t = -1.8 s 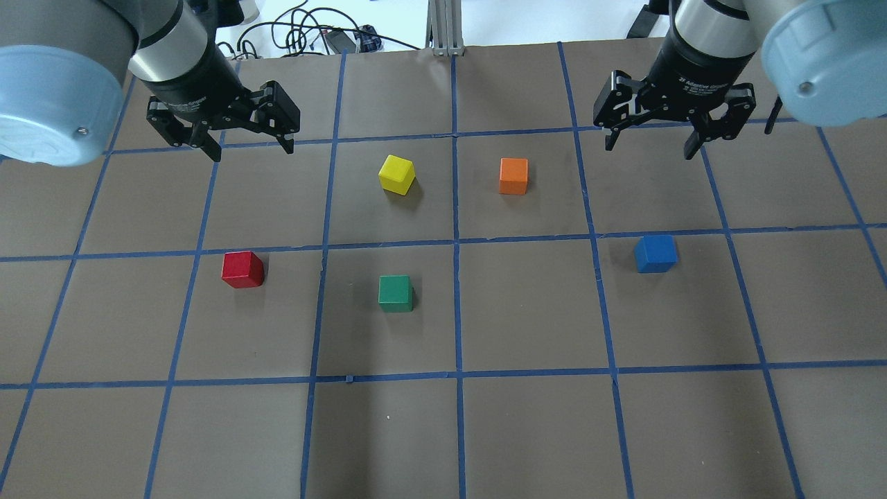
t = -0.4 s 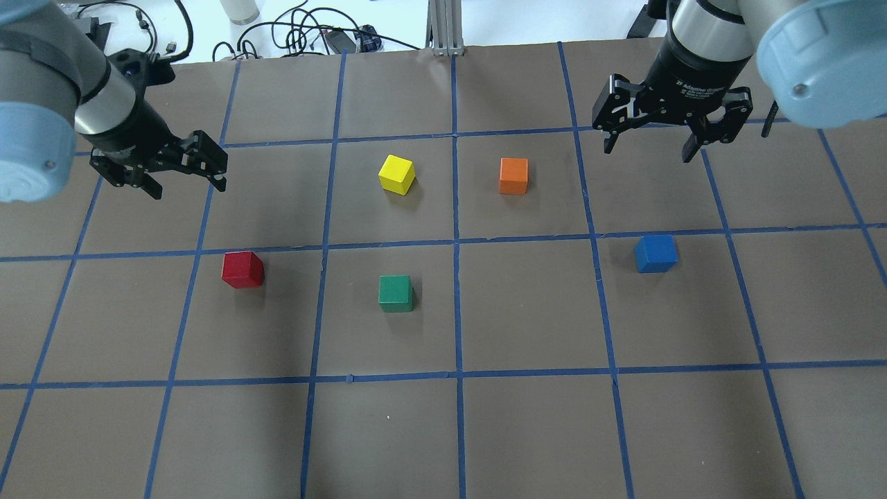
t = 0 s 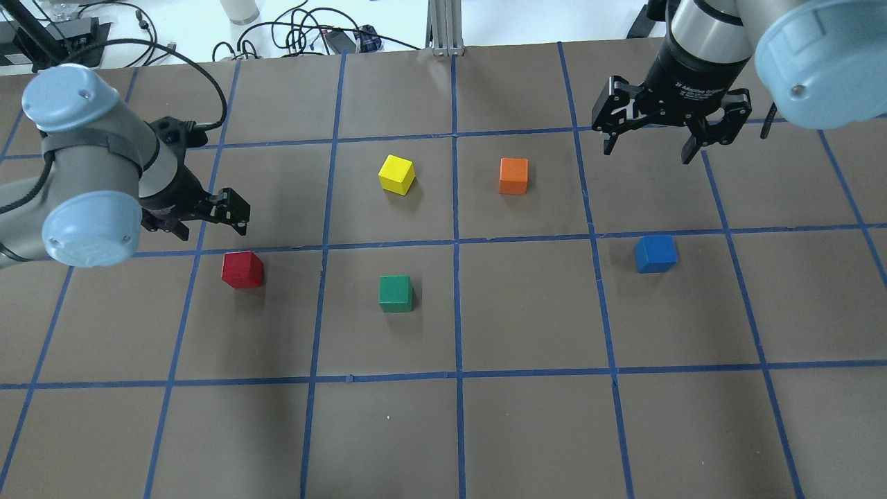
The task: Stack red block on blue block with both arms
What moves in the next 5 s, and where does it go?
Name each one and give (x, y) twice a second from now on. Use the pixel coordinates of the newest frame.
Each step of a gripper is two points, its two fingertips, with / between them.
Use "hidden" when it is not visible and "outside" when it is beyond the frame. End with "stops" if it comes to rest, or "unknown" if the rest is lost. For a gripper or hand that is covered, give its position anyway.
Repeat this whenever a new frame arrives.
red block: (243, 269) (243, 269) (250, 255) (259, 239) (347, 219) (415, 226) (454, 234) (465, 239) (477, 243) stops
robot's left gripper: (189, 234)/(242, 229) (209, 265)/(257, 262) (222, 273)/(253, 271) (246, 243)/(275, 244) (333, 218)/(364, 218) (405, 232)/(435, 229) (438, 238)/(468, 237) (458, 239)/(487, 239) (458, 248)/(495, 250) (425, 213)/(479, 214) (300, 140)/(363, 137)
robot's right gripper: (610, 149)/(681, 158) (610, 150)/(681, 158) (610, 149)/(681, 158) (612, 149)/(684, 157) (613, 149)/(685, 157) (613, 150)/(685, 158) (614, 151)/(686, 158) (614, 151)/(686, 158) (614, 149)/(686, 158) (612, 151)/(683, 160) (560, 188)/(625, 198)

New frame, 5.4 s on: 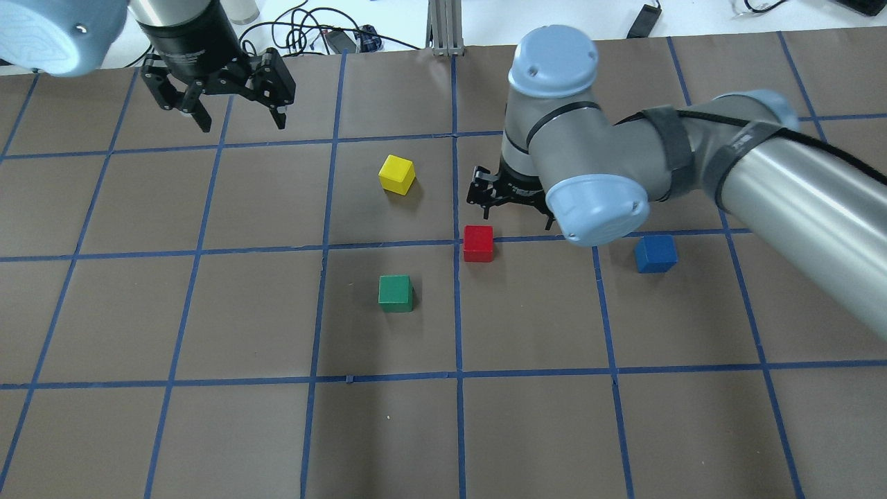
red block: (478, 244) (478, 244) (478, 244) (478, 244) (478, 244) (478, 244) (486, 239) (512, 228) (575, 218) (618, 216) (635, 223)
robot's left gripper: (213, 127)/(282, 124) (208, 137)/(277, 129) (230, 152)/(296, 144) (232, 158)/(299, 150) (234, 162)/(300, 156) (236, 170)/(302, 163) stops
robot's right gripper: (492, 213)/(548, 223) (456, 230)/(507, 241) (456, 234)/(505, 246) (458, 241)/(507, 253) (454, 239)/(502, 250) (453, 240)/(500, 249) (465, 243)/(493, 247) (495, 229)/(526, 231) (563, 219)/(596, 220) (608, 214)/(641, 216) (637, 224)/(670, 224)

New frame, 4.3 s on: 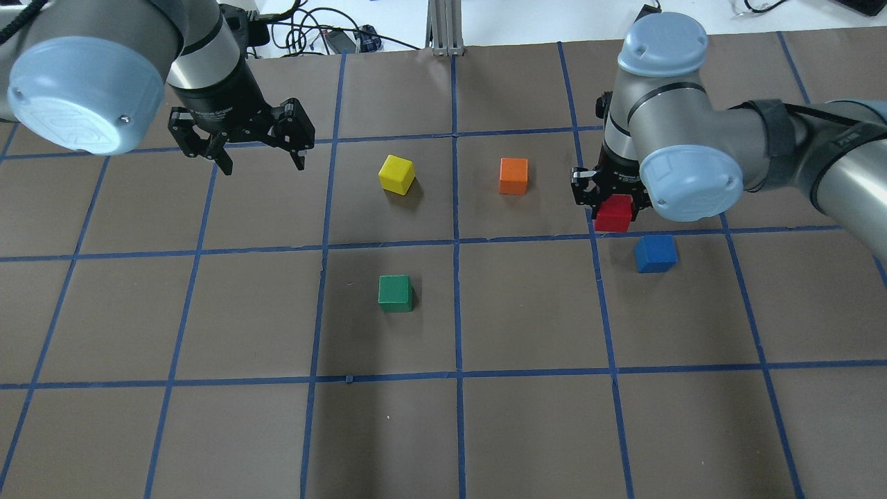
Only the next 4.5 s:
red block: (613, 213) (630, 220) (647, 227) (664, 234) stops
robot's right gripper: (596, 214)/(630, 216) (628, 221)/(662, 220) (648, 232)/(681, 231) (648, 235)/(681, 235) (647, 244)/(681, 244) (639, 241)/(695, 240) (656, 203)/(718, 201) (627, 161)/(696, 160) (592, 159)/(664, 161) (610, 136)/(682, 141)

